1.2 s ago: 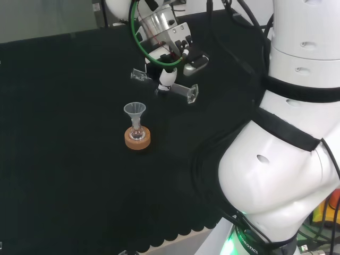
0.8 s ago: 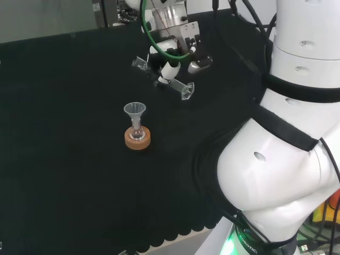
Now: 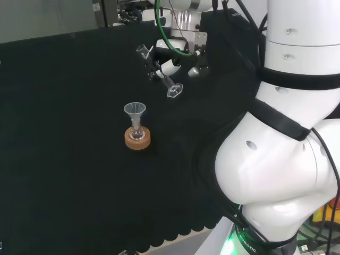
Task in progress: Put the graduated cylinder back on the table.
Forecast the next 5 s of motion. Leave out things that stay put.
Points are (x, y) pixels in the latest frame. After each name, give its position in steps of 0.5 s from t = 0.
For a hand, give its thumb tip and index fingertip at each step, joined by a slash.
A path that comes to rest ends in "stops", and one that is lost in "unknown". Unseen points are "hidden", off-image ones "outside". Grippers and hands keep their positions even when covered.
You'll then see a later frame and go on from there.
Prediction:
clear graduated cylinder: (158, 70) (149, 69) (144, 69) (140, 69) (138, 70) (140, 71) stops
robot hand: (151, 76)/(147, 63) (144, 75)/(140, 62) (138, 73)/(135, 63) (135, 73)/(132, 64) (133, 74)/(130, 65) (135, 76)/(131, 66) (136, 76)/(131, 66) (138, 74)/(130, 61) (142, 64)/(133, 46) (153, 43)/(144, 21) (160, 31)/(150, 7)

